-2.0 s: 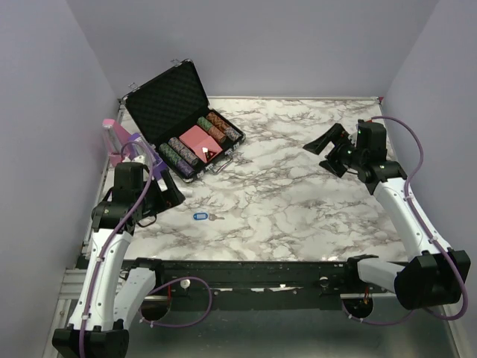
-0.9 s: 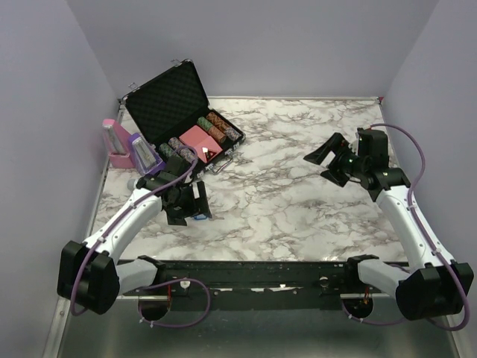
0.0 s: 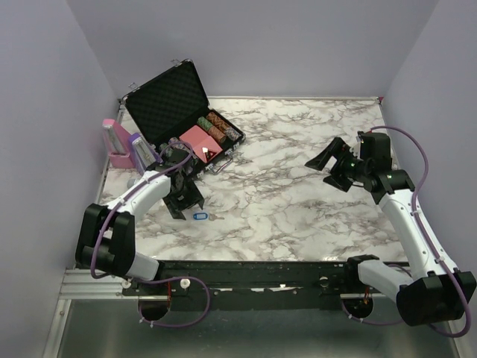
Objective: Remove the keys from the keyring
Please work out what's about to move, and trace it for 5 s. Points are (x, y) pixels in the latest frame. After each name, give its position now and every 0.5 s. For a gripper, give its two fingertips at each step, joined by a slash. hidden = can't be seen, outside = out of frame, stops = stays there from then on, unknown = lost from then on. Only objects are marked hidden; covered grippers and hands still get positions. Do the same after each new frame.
key on ring with blue tag: (207, 216) (207, 216) (207, 216) (207, 216) (210, 217) (211, 220) (207, 215) (212, 186) (221, 162) (223, 153) (222, 150)
robot's left gripper: (185, 217)/(201, 208) (185, 220)/(201, 206) (188, 221)/(200, 209) (190, 221)/(201, 212) (197, 216)/(200, 213) (200, 215)/(200, 215) (202, 209)/(202, 209) (208, 182)/(208, 182) (219, 154)/(219, 154) (220, 140)/(220, 140) (215, 138)/(215, 138)
robot's right gripper: (308, 164)/(324, 179) (309, 163)/(325, 178) (307, 167)/(324, 179) (305, 168)/(323, 180) (305, 168)/(324, 180) (305, 168)/(324, 179) (295, 162)/(311, 169) (283, 143)/(291, 149) (260, 128)/(261, 132) (248, 117)/(244, 120) (237, 126)/(232, 128)

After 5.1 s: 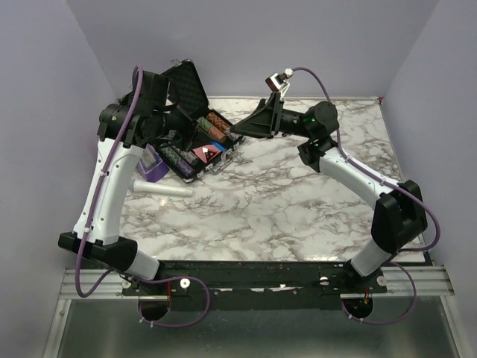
key on ring with blue tag: (221, 150) (221, 147) (216, 145) (216, 143) (216, 143) (215, 142) (214, 144) (213, 144) (214, 145) (213, 147) (213, 150)
robot's left gripper: (214, 140)/(214, 140) (213, 137)/(213, 137) (210, 134)/(210, 134) (209, 132)/(209, 132) (208, 132)/(208, 132) (207, 130)/(207, 130) (207, 133)/(207, 133) (205, 133)/(205, 133) (205, 134)/(205, 134) (204, 135)/(204, 135) (203, 137)/(203, 137)
robot's right gripper: (235, 127)/(230, 129) (226, 130)/(221, 133) (225, 134)/(218, 137) (224, 135)/(218, 138) (222, 139)/(216, 141) (218, 142)/(214, 144) (218, 143)/(214, 145) (217, 146)/(214, 148) (216, 147)/(214, 149) stops

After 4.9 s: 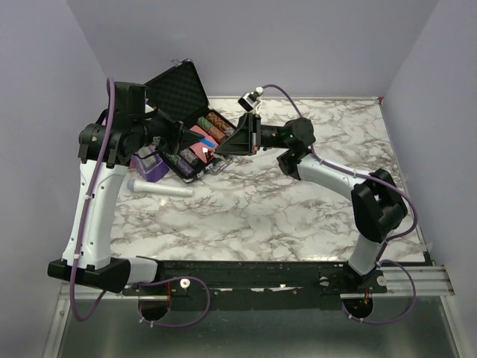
key on ring with blue tag: (213, 148) (215, 154) (222, 161) (230, 162) (253, 167) (268, 182) (250, 174) (242, 172) stops
robot's left gripper: (203, 137)/(203, 137) (202, 141)/(202, 141) (196, 147)/(205, 126) (187, 139)/(204, 132) (171, 140)/(192, 138) (144, 147)/(170, 144) (184, 135)/(202, 144) (216, 153)/(224, 162) (233, 159)/(238, 166) (237, 157)/(240, 161) (241, 160)/(241, 160)
robot's right gripper: (216, 151)/(215, 151) (217, 152)/(217, 152) (222, 158)/(222, 158) (227, 159)/(227, 159) (254, 166)/(254, 166) (270, 177)/(270, 177) (249, 163)/(249, 163) (241, 165)/(241, 165) stops

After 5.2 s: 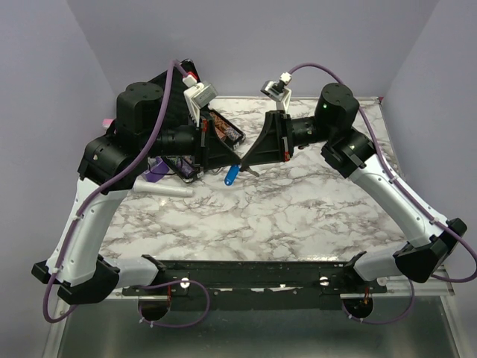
key on ring with blue tag: (238, 174) (235, 166) (236, 159) (241, 161) (243, 171) (242, 175) (243, 177) (244, 176) (245, 175) (243, 165) (238, 151)
robot's left gripper: (241, 159)/(241, 159) (238, 151)/(238, 151) (235, 143)/(235, 143) (219, 133)/(237, 138) (238, 152)/(245, 158) (238, 162)/(241, 165) (240, 164)/(242, 166) (240, 160)/(243, 163) (243, 164)/(243, 164) (241, 150)/(241, 150) (233, 131)/(233, 131)
robot's right gripper: (241, 163)/(241, 163) (238, 154)/(238, 154) (236, 146)/(236, 146) (240, 148)/(240, 148) (243, 165)/(243, 165) (243, 167)/(243, 167) (243, 167)/(243, 167) (244, 167)/(244, 167) (243, 167)/(243, 167) (242, 154)/(242, 154) (237, 135)/(237, 135)

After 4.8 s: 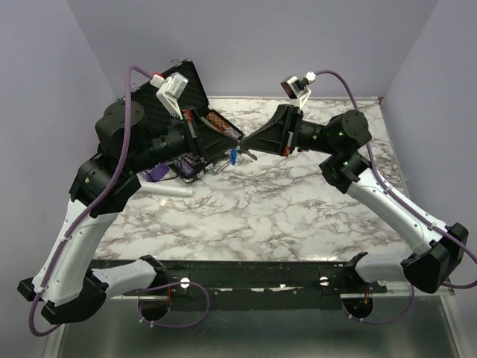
key on ring with blue tag: (240, 154) (235, 145) (236, 151) (238, 158) (238, 160) (237, 160) (235, 162) (233, 160) (238, 157) (235, 160) (261, 150)
robot's left gripper: (236, 138)/(236, 138) (230, 128)/(232, 127) (212, 118)/(227, 120) (231, 140)/(235, 142) (234, 147)/(236, 148) (236, 146)/(237, 147) (237, 147)/(237, 147) (236, 146)/(236, 146) (225, 135)/(237, 143) (208, 140)/(226, 147) (202, 161)/(222, 166)
robot's right gripper: (240, 142)/(240, 142) (235, 133)/(235, 133) (235, 142)/(235, 142) (237, 147)/(237, 147) (238, 146)/(238, 146) (238, 147)/(238, 147) (237, 147)/(237, 147) (236, 145)/(236, 145) (234, 146)/(234, 146) (234, 148)/(234, 148) (261, 143)/(261, 143)

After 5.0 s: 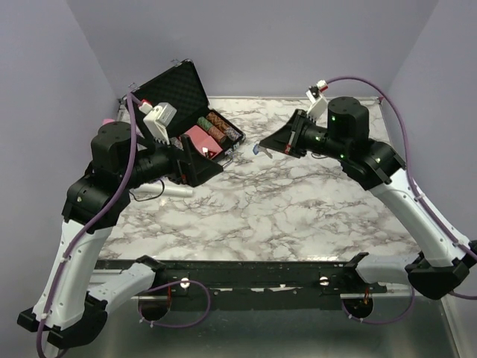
key on ring with blue tag: (261, 150) (256, 171) (253, 172) (250, 181) (251, 183) (253, 184) (253, 184) (254, 185) (255, 185) (255, 175) (252, 160)
robot's left gripper: (203, 161)/(222, 166) (197, 159)/(216, 163) (211, 162)/(224, 170) (227, 171)/(233, 178) (236, 167)/(241, 173) (245, 166)/(248, 170) (248, 168)/(249, 170) (249, 170)/(251, 172) (253, 174)/(253, 174) (252, 163)/(252, 163) (247, 146)/(247, 146)
robot's right gripper: (261, 143)/(261, 143) (262, 161)/(262, 161) (253, 161)/(253, 161) (249, 171)/(249, 171) (249, 173)/(249, 173) (250, 173)/(250, 173) (252, 174)/(252, 174) (253, 175)/(253, 175) (254, 175)/(254, 175) (254, 164)/(254, 164) (251, 147)/(251, 147)

